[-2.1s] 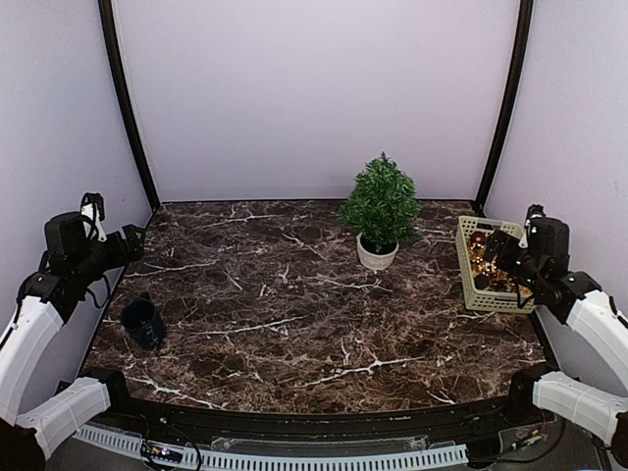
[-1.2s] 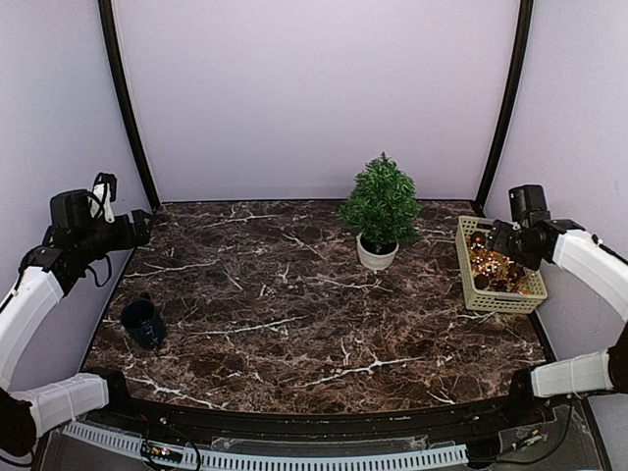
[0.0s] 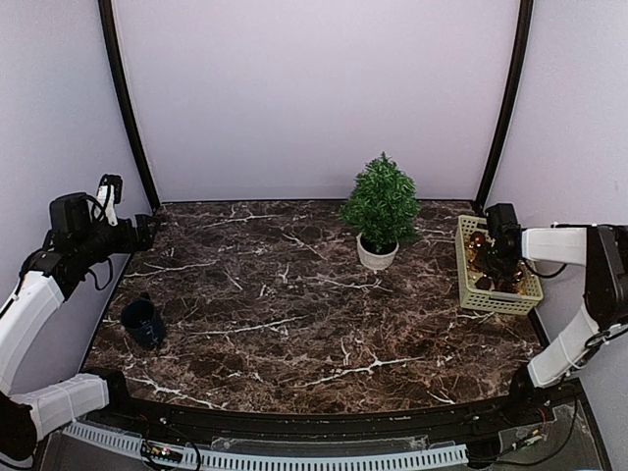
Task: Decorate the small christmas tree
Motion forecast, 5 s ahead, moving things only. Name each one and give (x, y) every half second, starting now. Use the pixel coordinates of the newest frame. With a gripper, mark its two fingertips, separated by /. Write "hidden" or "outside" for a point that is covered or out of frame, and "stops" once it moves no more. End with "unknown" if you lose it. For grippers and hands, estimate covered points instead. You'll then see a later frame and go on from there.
fairy light string: (490, 266) (490, 263) (490, 263) (492, 266) (494, 264) (501, 248) (509, 205) (491, 160) (445, 157) (409, 174) (384, 195)
robot's left gripper: (127, 222)/(160, 221) (126, 221)/(158, 220) (125, 221)/(157, 220) (125, 221)/(157, 220) (124, 221)/(156, 220) (124, 221)/(156, 220) (129, 218)/(160, 218) (176, 206)/(200, 217) (282, 206)/(300, 230) (323, 205)/(341, 224) (346, 222)/(364, 241)
robot's right gripper: (488, 266)/(492, 268) (508, 230)/(509, 231) (481, 252)/(505, 261) (476, 266)/(500, 271) (483, 267)/(496, 269) (501, 246)/(502, 246) (522, 148)/(523, 148) (512, 48)/(512, 48) (464, 28)/(464, 28) (393, 96)/(393, 96) (372, 102)/(372, 102)

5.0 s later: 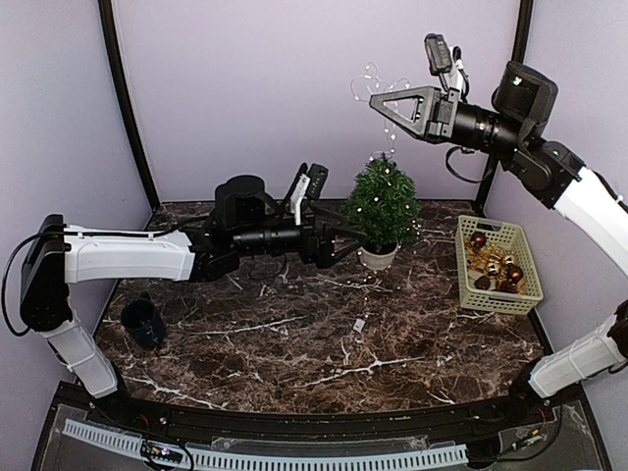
fairy light string: (383, 196) (366, 213) (349, 227) (309, 266) (266, 279) (259, 279) (247, 275) (232, 271) (238, 286) (243, 302) (253, 295)
small potted christmas tree: (380, 212) (380, 212) (380, 212) (380, 212) (380, 212) (380, 212) (362, 220) (338, 232) (325, 252) (323, 257) (322, 258)
robot's left gripper: (347, 222)/(365, 240) (363, 238)/(365, 241) (315, 220)/(315, 221) (268, 223)/(269, 224) (240, 223)/(241, 223) (244, 232)/(245, 233) (232, 225)/(233, 226) (216, 208)/(217, 209) (213, 225)/(213, 226) (216, 238)/(216, 239) (222, 228)/(222, 229)
robot's right gripper: (371, 102)/(371, 102) (365, 118)/(365, 118) (382, 141)/(382, 141) (376, 195)/(398, 204) (401, 171)/(425, 178) (383, 166)/(401, 167) (381, 173)/(382, 173) (346, 186)/(347, 186) (327, 207)/(328, 207) (316, 211)/(337, 208) (336, 182)/(372, 179)

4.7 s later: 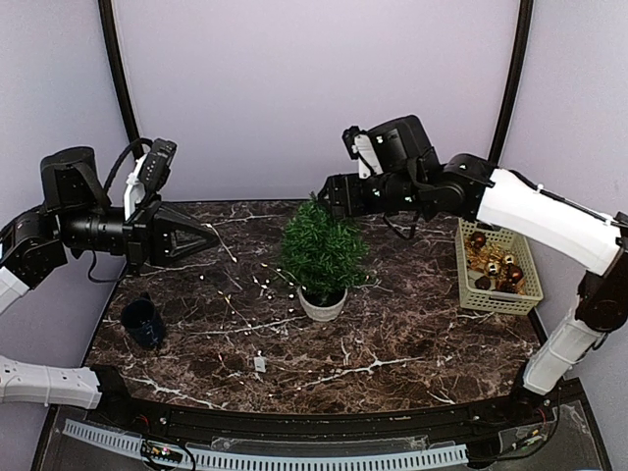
fairy light string: (250, 306) (255, 285) (256, 274) (255, 265) (248, 260) (273, 247) (291, 237) (298, 250) (310, 267) (315, 278) (317, 288)
robot's left gripper: (219, 237)/(218, 238) (225, 219)/(225, 219) (225, 202)/(224, 202) (221, 197)/(221, 197) (198, 185)/(198, 185) (172, 162)/(172, 163) (172, 177)/(172, 178) (191, 196)/(192, 196) (235, 215)/(236, 216) (265, 249)/(265, 249) (279, 243)/(279, 243)
robot's right gripper: (319, 198)/(354, 193) (322, 217)/(346, 206) (302, 269)/(322, 252) (265, 271)/(290, 262) (275, 262)/(287, 260) (336, 240)/(339, 240) (393, 221)/(395, 221) (399, 227)/(404, 227) (416, 238)/(417, 238) (387, 280)/(395, 280) (377, 276)/(384, 276)

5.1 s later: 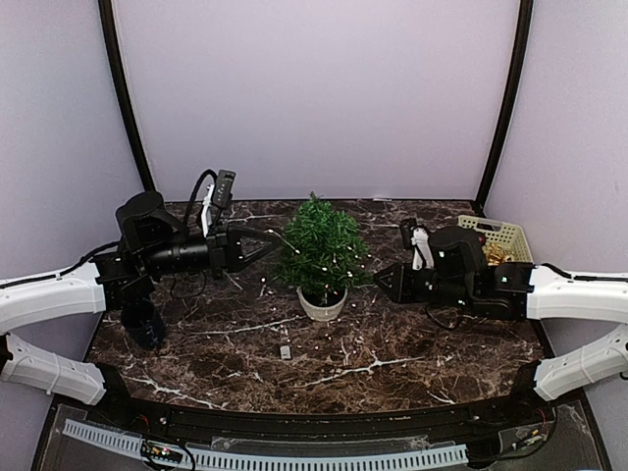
fairy light string: (318, 290) (310, 284) (302, 274) (296, 267) (292, 261) (288, 256) (281, 255) (276, 254) (271, 250) (267, 243) (267, 243)
robot's left gripper: (279, 240)/(279, 241) (275, 228)/(275, 228) (252, 195)/(252, 195) (256, 182)/(256, 182) (262, 183)/(261, 184) (261, 185)/(261, 185) (246, 185)/(246, 186) (245, 189)/(244, 190) (238, 178)/(237, 178) (236, 171)/(235, 172) (236, 171)/(236, 172)
robot's right gripper: (374, 277)/(381, 278) (362, 269)/(385, 267) (355, 279)/(378, 275) (340, 298)/(361, 290) (327, 312)/(344, 301) (296, 332)/(316, 318) (310, 303)/(343, 294) (305, 300)/(341, 298) (280, 308)/(314, 304) (266, 352)/(296, 334) (259, 354)/(286, 335)

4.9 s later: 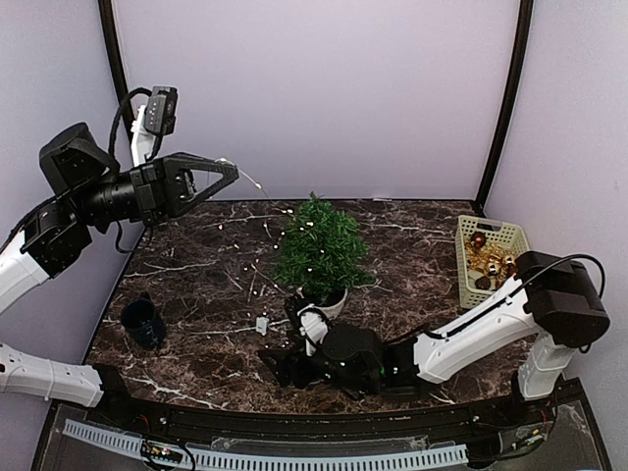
fairy light string: (267, 243) (265, 242) (266, 240) (271, 233) (298, 212) (328, 209) (351, 217) (353, 234) (344, 241) (337, 244) (337, 241)
robot's left gripper: (236, 170)/(235, 171) (235, 166)/(234, 167) (234, 162)/(234, 162) (232, 160)/(231, 161) (206, 163)/(206, 163) (235, 179)/(236, 179) (285, 191)/(286, 191) (293, 195)/(294, 195) (294, 193)/(295, 193) stops
robot's right gripper: (259, 354)/(286, 335) (252, 351)/(277, 332) (251, 341)/(271, 326) (269, 328)/(269, 328) (344, 291)/(345, 291) (423, 228)/(424, 228) (425, 250)/(429, 250) (403, 280)/(433, 285) (404, 264)/(422, 266) (384, 240)/(402, 239) (363, 237)/(373, 236)

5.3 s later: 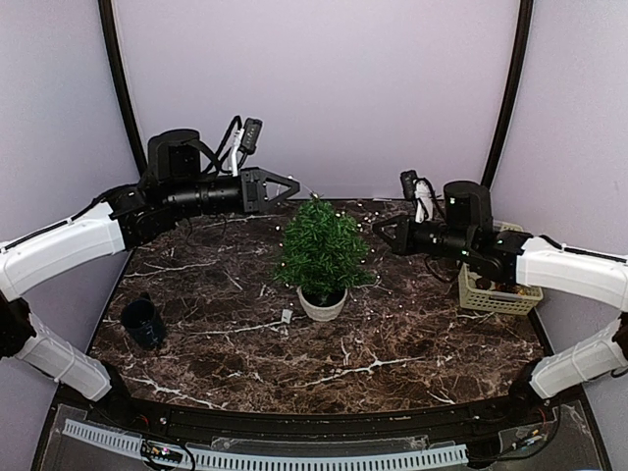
fairy light string: (337, 239) (342, 225) (346, 213) (349, 201) (351, 210) (354, 223) (357, 242) (358, 267) (357, 279) (357, 285) (355, 285)
robot's left gripper: (297, 187)/(297, 187) (304, 183)/(304, 183) (299, 168)/(300, 168) (291, 161)/(291, 160) (295, 167)/(296, 167) (309, 184)/(309, 184) (313, 203)/(313, 202) (315, 214)/(315, 214) (317, 219)/(317, 219) (316, 226)/(319, 225) (300, 210)/(311, 208)
robot's right gripper: (374, 227)/(375, 227) (402, 194)/(403, 194) (421, 170)/(421, 170) (419, 164)/(419, 164) (424, 179)/(424, 179) (438, 197)/(438, 197) (438, 227)/(438, 227) (419, 275)/(419, 275) (407, 292)/(408, 292) (398, 293)/(399, 293) (407, 281)/(407, 281)

